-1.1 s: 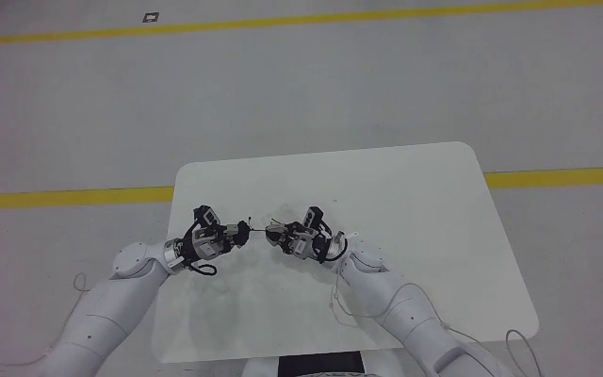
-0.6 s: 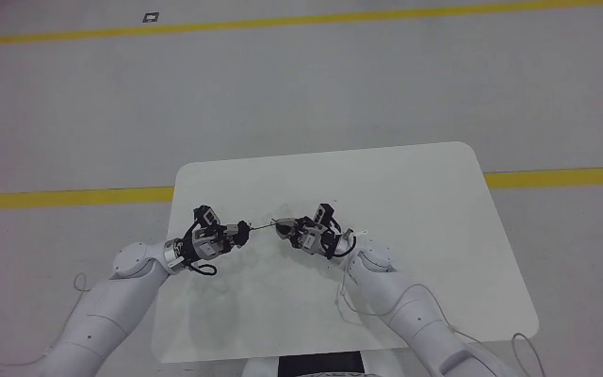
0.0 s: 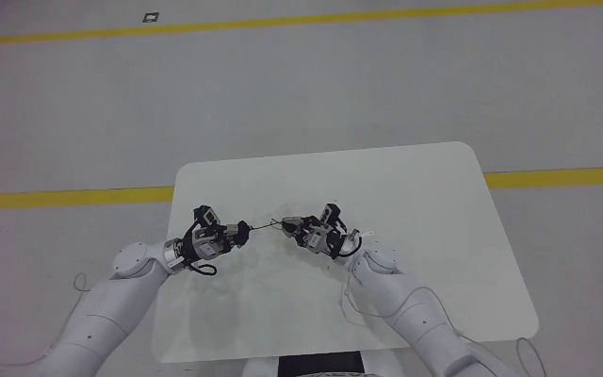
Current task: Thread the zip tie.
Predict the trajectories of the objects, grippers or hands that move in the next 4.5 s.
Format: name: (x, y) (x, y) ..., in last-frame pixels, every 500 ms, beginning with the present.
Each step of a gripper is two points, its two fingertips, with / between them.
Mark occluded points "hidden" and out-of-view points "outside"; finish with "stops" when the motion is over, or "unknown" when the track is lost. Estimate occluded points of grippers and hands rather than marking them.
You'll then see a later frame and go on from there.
robot's right gripper: (283, 218)/(283, 218) (286, 217)/(286, 217) (290, 217)/(289, 217) (298, 210)/(298, 212) (317, 190)/(299, 226) (345, 178)/(321, 211) (348, 176)/(325, 207) (359, 172)/(335, 199) (371, 168)/(341, 191) (371, 168)/(341, 191)

